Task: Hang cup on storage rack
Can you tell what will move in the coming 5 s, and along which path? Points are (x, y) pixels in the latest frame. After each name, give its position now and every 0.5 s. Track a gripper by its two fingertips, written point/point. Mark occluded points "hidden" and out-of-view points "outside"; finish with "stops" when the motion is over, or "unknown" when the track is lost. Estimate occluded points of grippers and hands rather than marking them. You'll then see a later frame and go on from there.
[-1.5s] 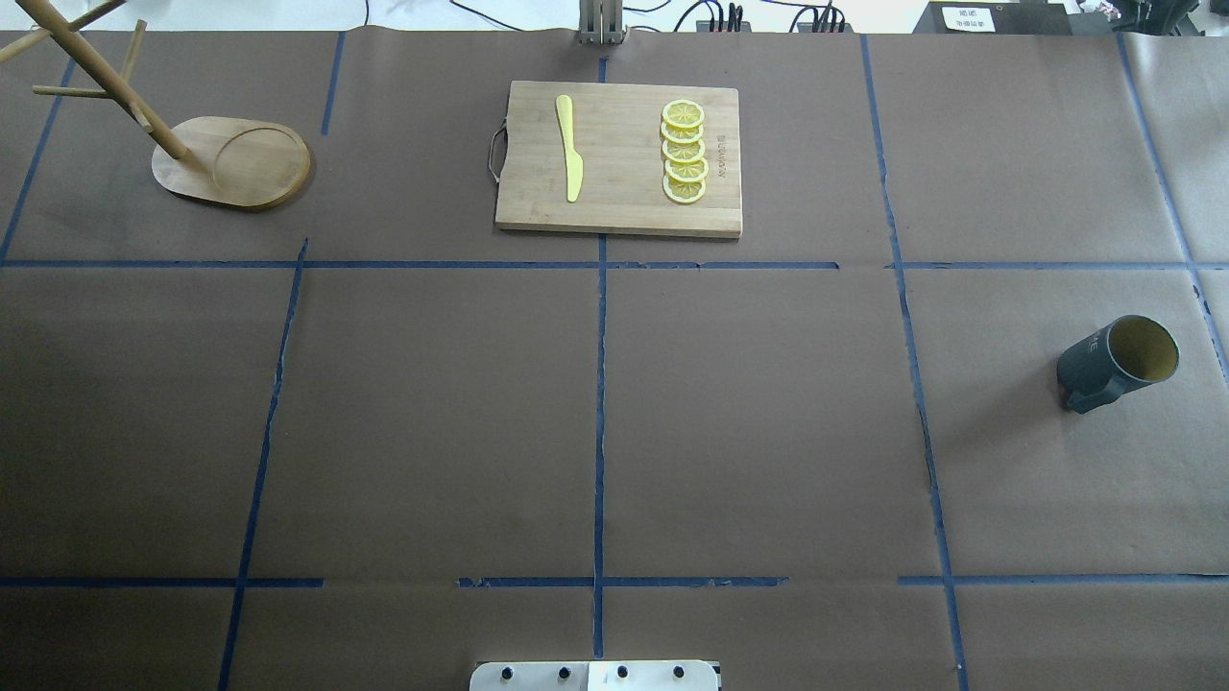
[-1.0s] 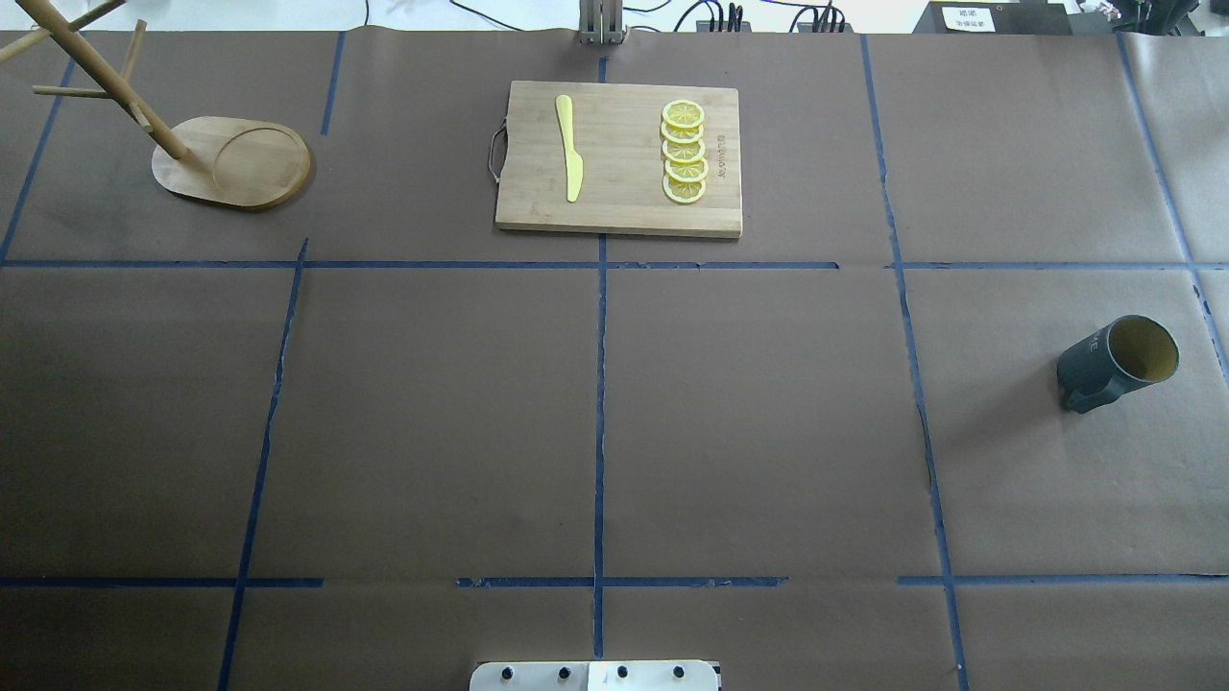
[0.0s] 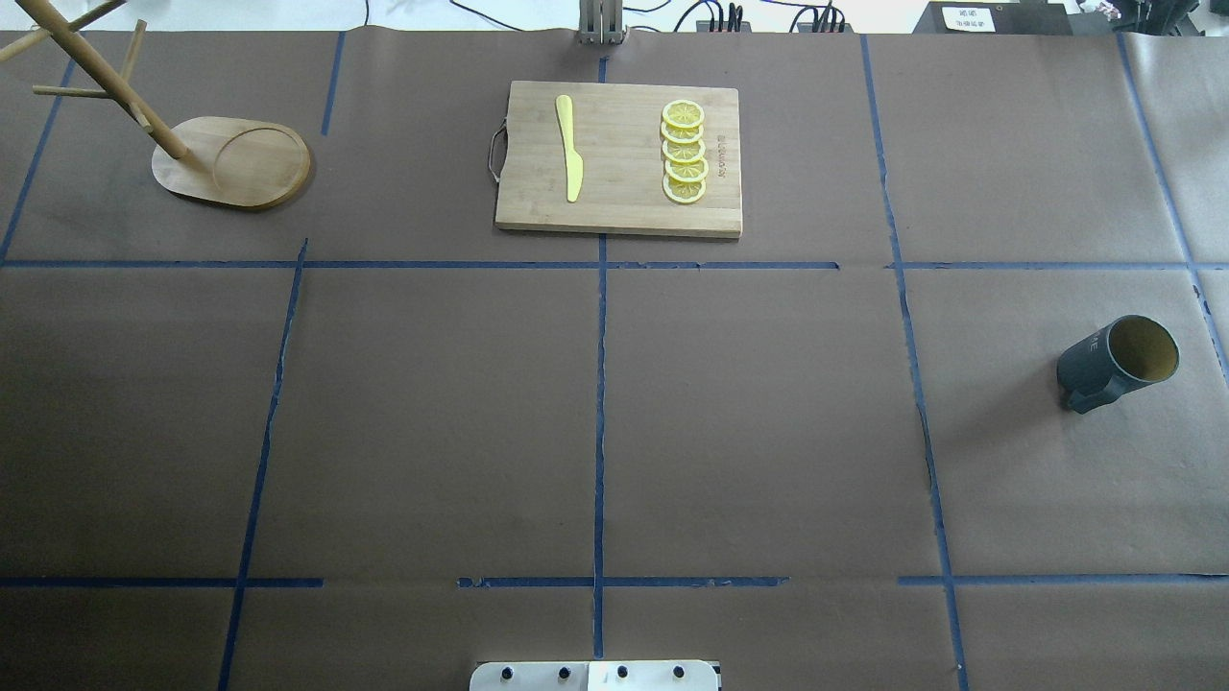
dark teal cup: (1118, 363) (1118, 363) (1118, 363) (1111, 360) (1080, 346) (1049, 332) (933, 327) (697, 332) (619, 327) (610, 340) (603, 342)
robot's right gripper: outside outside (1207, 311)/outside (1147, 338)/(1211, 333) (1133, 360)/(1182, 354) (1135, 342)/(1137, 341) (973, 310)/(976, 309) (733, 331)/(736, 331) (653, 325)/(656, 325) (648, 339)/(651, 339) (631, 342)/(644, 342)

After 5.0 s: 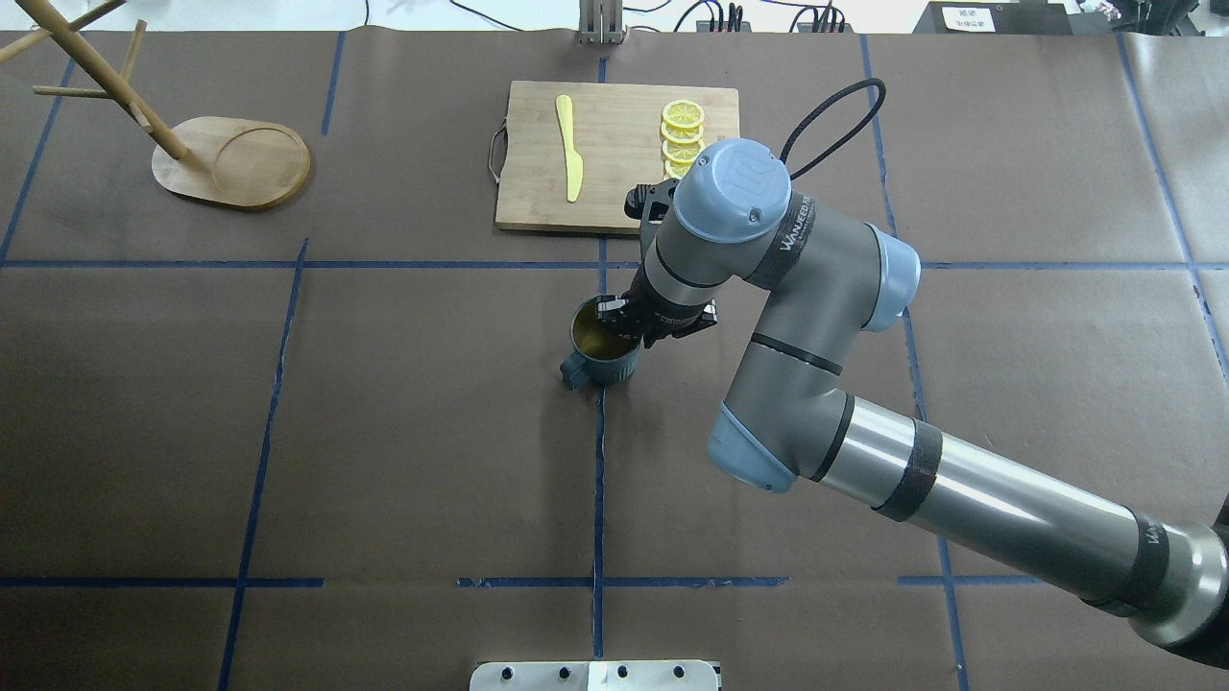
robot's left gripper: outside outside outside (130, 282)/(182, 321) (337, 307)/(391, 351) (462, 312)/(509, 359) (511, 348)/(552, 397) (534, 375)/(578, 420) (541, 364)/(587, 404) (543, 354)/(585, 388) (549, 357)/(584, 386)
robot's right gripper: (630, 342)/(644, 342) (617, 305)/(681, 309) (741, 231)/(814, 251) (881, 207)/(951, 233) (1031, 231)/(1101, 245) (1114, 236)/(1186, 244) stops

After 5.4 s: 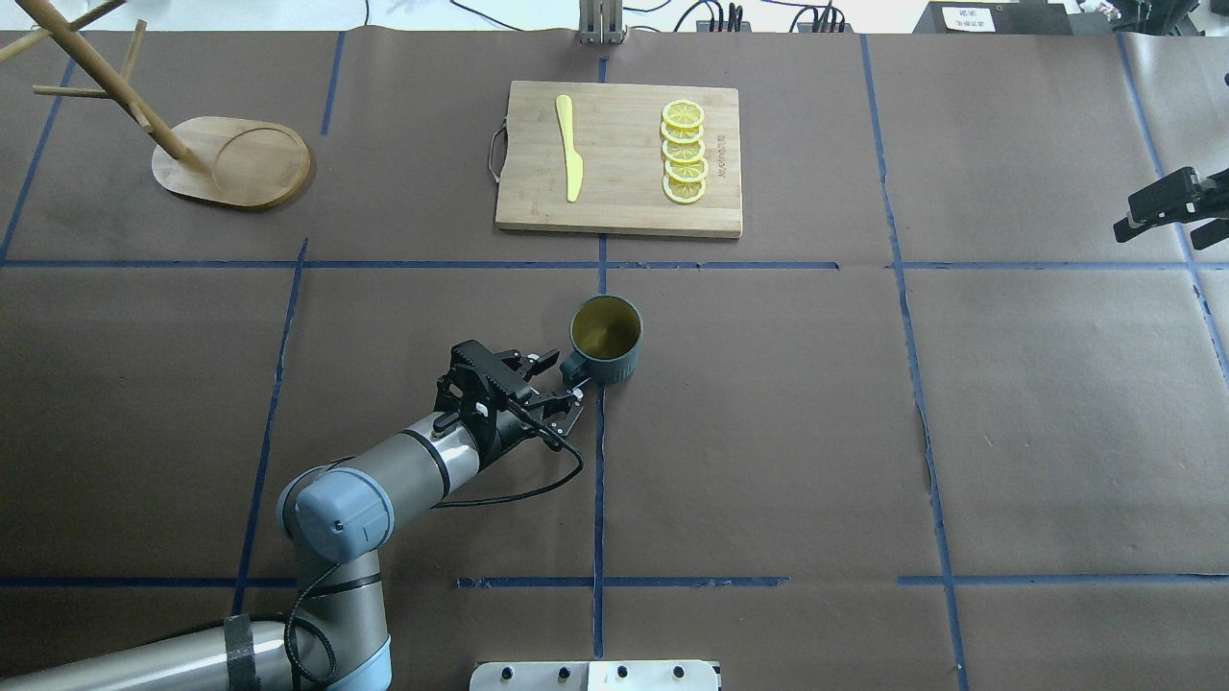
dark teal cup: (603, 340) (603, 339) (603, 331) (579, 267) (476, 176) (347, 81) (249, 31) (199, 6) (180, 9) (168, 20) (158, 27)
robot's left gripper: (554, 359)/(584, 383) (562, 371)/(580, 385) (569, 369)/(580, 378) (556, 316)/(570, 324) (468, 235)/(479, 233) (359, 134)/(361, 121) (253, 63)/(249, 44) (203, 8)/outside outside (164, 20)/(151, 2) (153, 21)/(140, 3)

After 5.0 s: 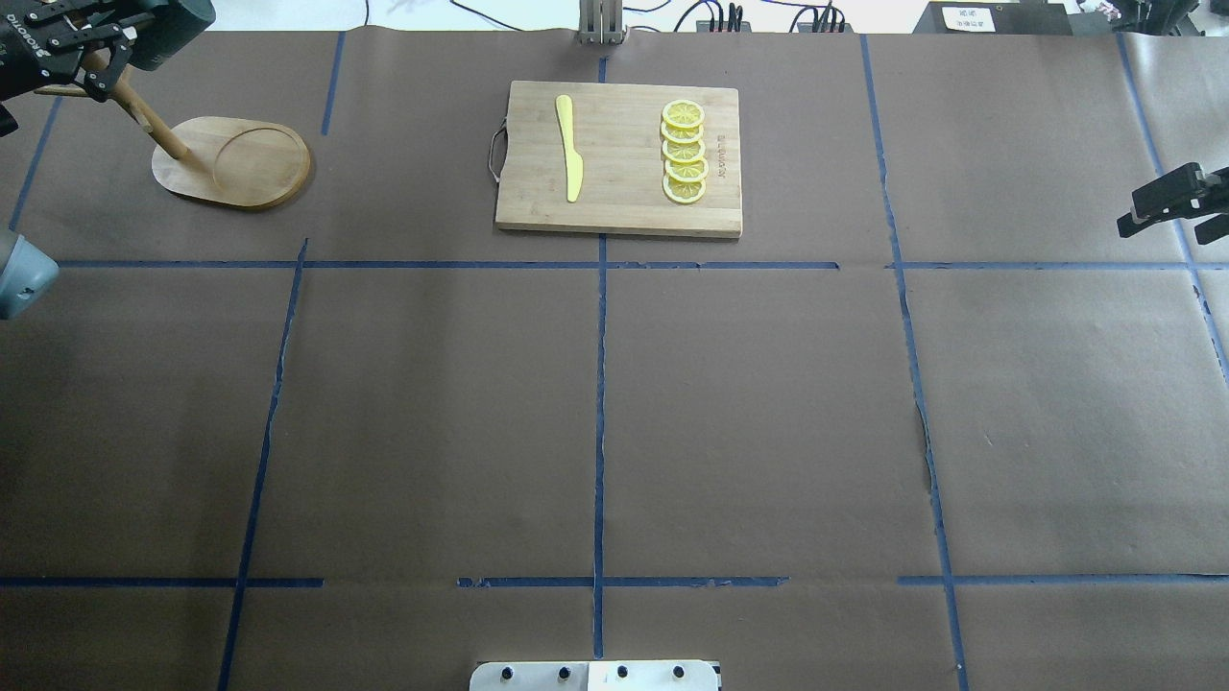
dark teal cup: (157, 27) (146, 31) (136, 34) stops
robot's left gripper: (152, 21)/(139, 3) (144, 29)/(131, 12) (133, 43)/(119, 24) (141, 68)/(93, 2) (130, 98)/(89, 10) (61, 143)/(61, 85) outside/(7, 163) outside outside outside outside
robot's right gripper: (1123, 230)/(1196, 236) (1122, 229)/(1195, 236) (1121, 229)/(1194, 236) (1121, 229)/(1194, 235) (1121, 230)/(1194, 236) (1120, 229)/(1193, 235) (1136, 231)/(1208, 234) (1200, 245)/outside outside outside outside

